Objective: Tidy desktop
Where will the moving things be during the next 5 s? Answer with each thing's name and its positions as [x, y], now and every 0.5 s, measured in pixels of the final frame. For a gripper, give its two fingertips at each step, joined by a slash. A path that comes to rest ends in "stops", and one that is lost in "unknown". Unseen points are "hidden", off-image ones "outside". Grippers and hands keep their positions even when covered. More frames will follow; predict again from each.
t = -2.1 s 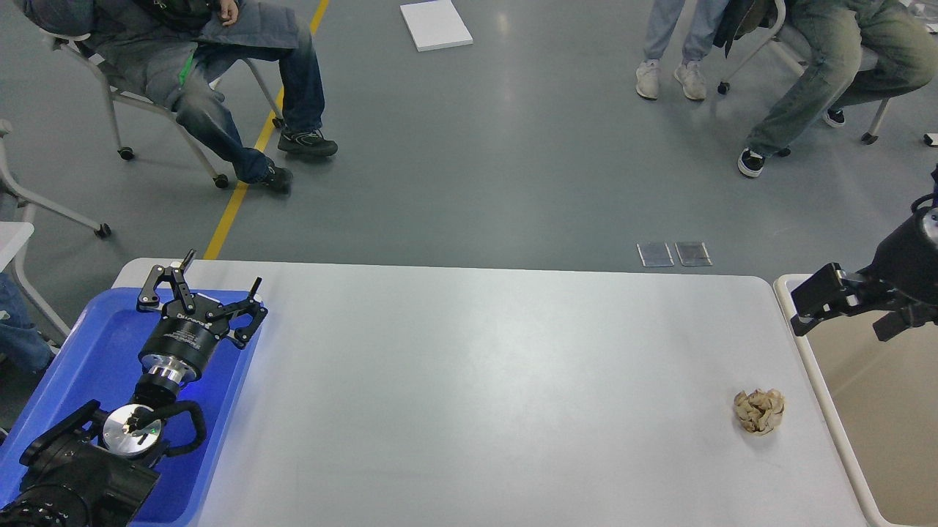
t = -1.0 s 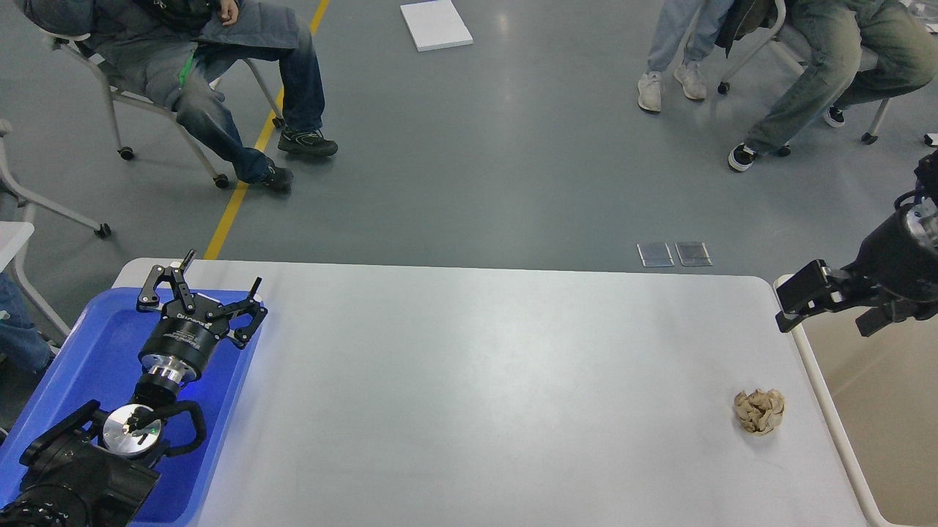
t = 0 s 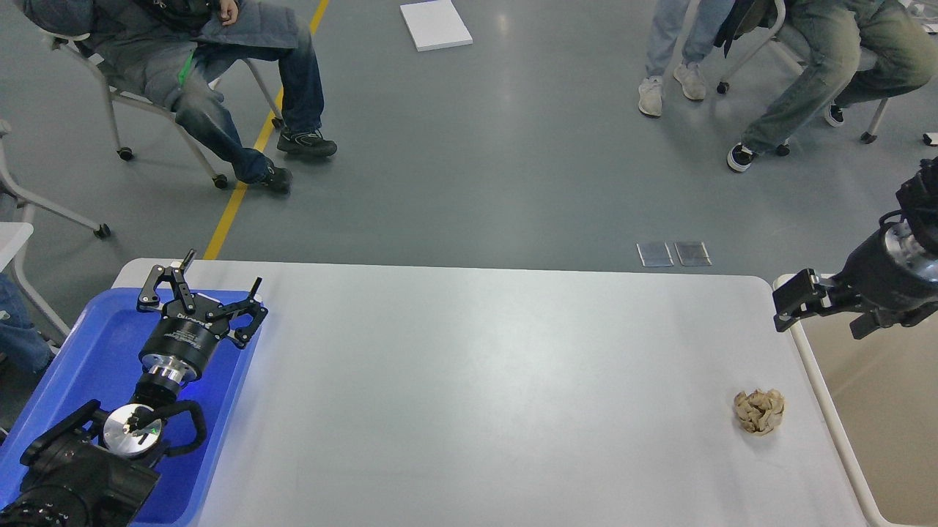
crumpled brown paper ball: [759, 410] [759, 410] [759, 410] [759, 410] [759, 410] [760, 411] [765, 409] [776, 394] [802, 349] [828, 304] [843, 252]
robot's right gripper: [777, 298]/[846, 303] [740, 322]/[802, 327] [727, 347]/[783, 348] [729, 370]/[783, 364] [726, 382]/[779, 375] [727, 387]/[770, 380] [751, 382]/[751, 382] [762, 371]/[762, 371] [795, 331]/[795, 331] [818, 278]/[818, 278] [825, 207]/[825, 207]

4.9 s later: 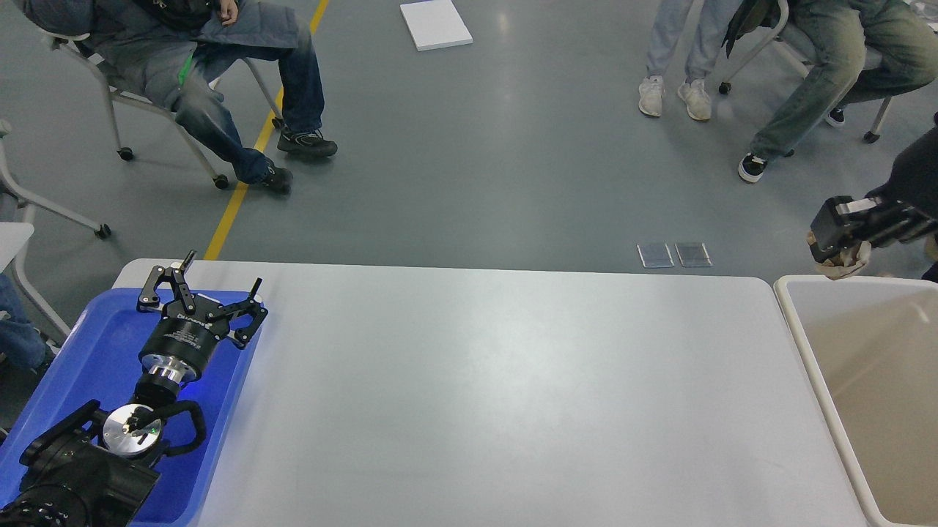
crumpled brown paper ball: [841, 255] [857, 226] [934, 280] hidden hidden [935, 401] [906, 404] hidden hidden hidden hidden
robot's right gripper: [825, 213]/[825, 213] [843, 198]/[843, 198] outside outside outside [911, 348]/outside [898, 337]/outside [912, 286]/outside outside outside outside

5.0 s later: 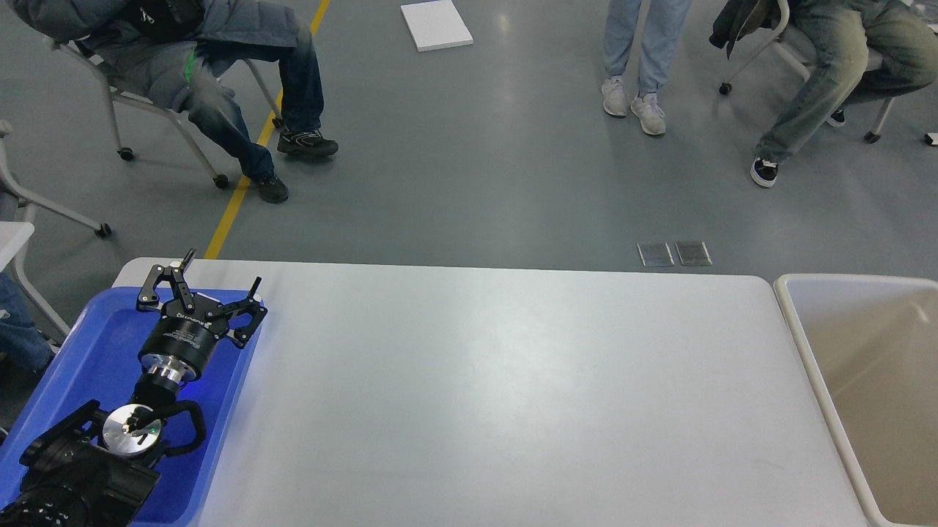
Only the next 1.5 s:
robot's right gripper: outside outside/[899, 70] [805, 166]/[751, 208] [763, 201]/[710, 237]

